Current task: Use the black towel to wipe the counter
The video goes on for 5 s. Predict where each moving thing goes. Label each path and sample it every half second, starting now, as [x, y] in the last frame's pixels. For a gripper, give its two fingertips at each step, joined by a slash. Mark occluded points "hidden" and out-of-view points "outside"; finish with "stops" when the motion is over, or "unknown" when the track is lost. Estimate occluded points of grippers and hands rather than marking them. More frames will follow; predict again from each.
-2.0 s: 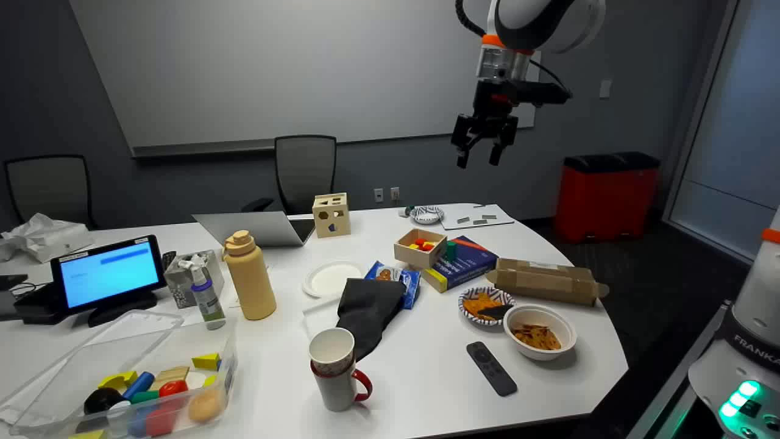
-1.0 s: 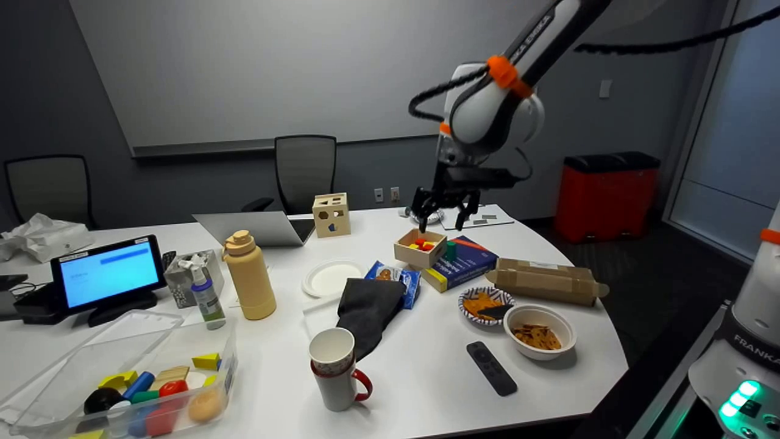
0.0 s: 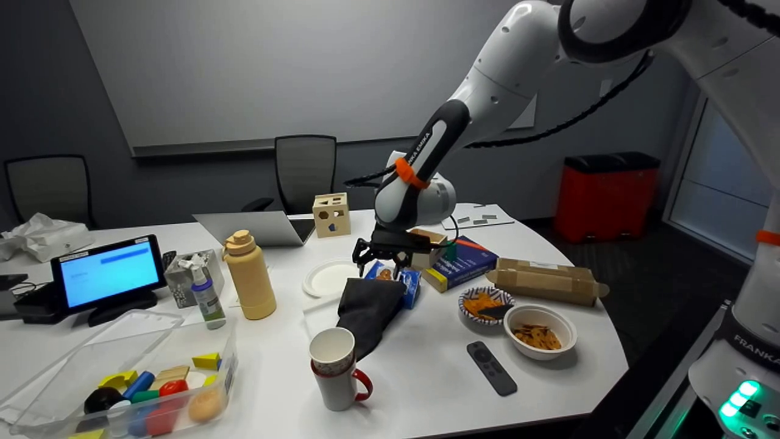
black towel: [367, 312] [367, 312] [367, 312] [368, 314] [381, 325] [395, 336] [401, 337] [388, 320] [373, 302] [393, 305] [420, 332]
white rectangular tray: [342, 315] [342, 315] [342, 315] [342, 315] [350, 316] [358, 317] [361, 317] [353, 312] [345, 305] stops
gripper: [394, 277]/[363, 275] [396, 295]/[365, 295] [397, 306]/[369, 307] [387, 307]/[377, 308] [383, 302]/[380, 303] [401, 309]/[398, 309] [425, 324]/[423, 325] [403, 302]/[401, 302] [384, 283]/[381, 283] [402, 277]/[399, 277] [432, 305]/[429, 305]

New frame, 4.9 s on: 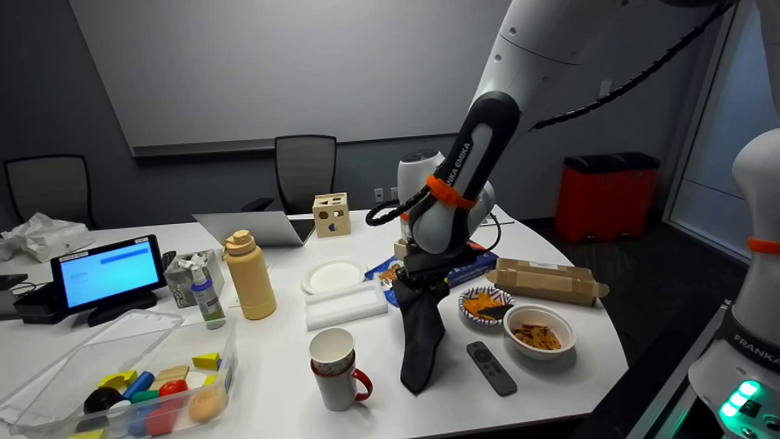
black towel: [420, 327] [418, 348] [416, 369] [417, 379] [415, 360] [399, 346] [387, 351] [398, 366] [414, 357] [406, 342] [395, 350]
gripper: [427, 297]/[424, 298] [442, 331]/[439, 332] [432, 349]/[429, 350] [428, 367]/[425, 368] [436, 336]/[433, 337] [409, 327]/[407, 327] [398, 343]/[395, 343] [413, 361]/[409, 362] [437, 338]/[434, 338] [425, 327]/[422, 327] [410, 342]/[407, 342]

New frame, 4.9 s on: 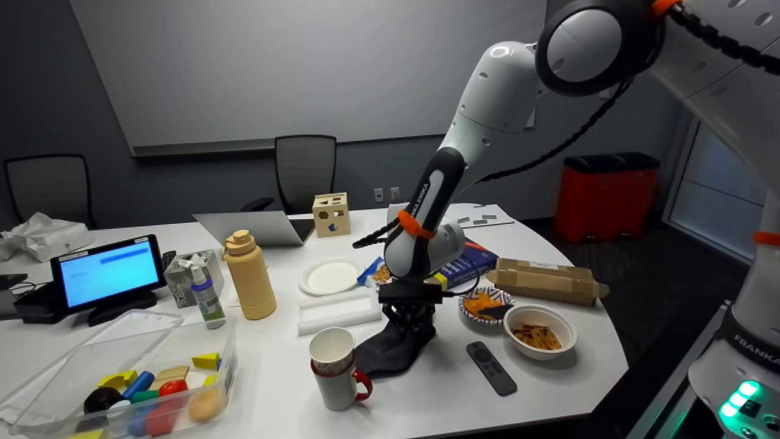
black towel: [392, 346] [404, 359] [412, 345] [404, 344] [393, 358] [401, 368] [409, 359] [401, 346] [394, 346] [389, 330] [374, 303]
gripper: [411, 338]/[408, 338] [422, 349]/[419, 350] [440, 329]/[438, 329] [424, 330]/[421, 330] [406, 349]/[403, 349] [421, 364]/[418, 364] [435, 342]/[432, 343] [418, 333]/[415, 333] [409, 347]/[406, 347] [402, 323]/[399, 323] [380, 272]/[377, 271]

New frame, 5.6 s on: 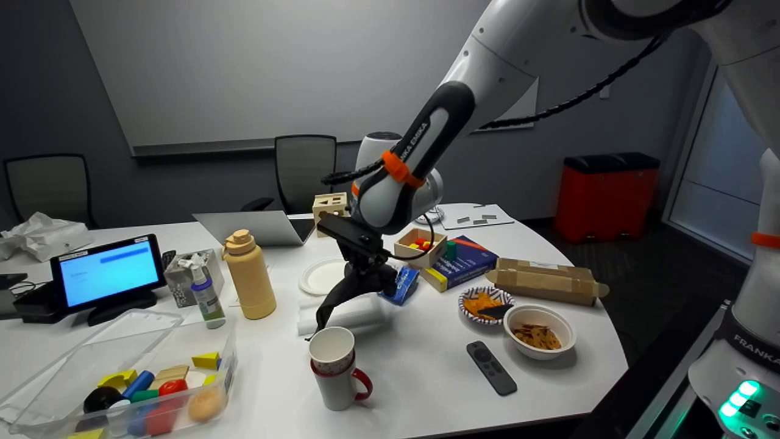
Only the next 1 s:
black towel: [353, 290] [337, 296] [343, 306]
gripper: [358, 278]/[355, 277] [341, 279]/[339, 277] [343, 285]/[334, 275]

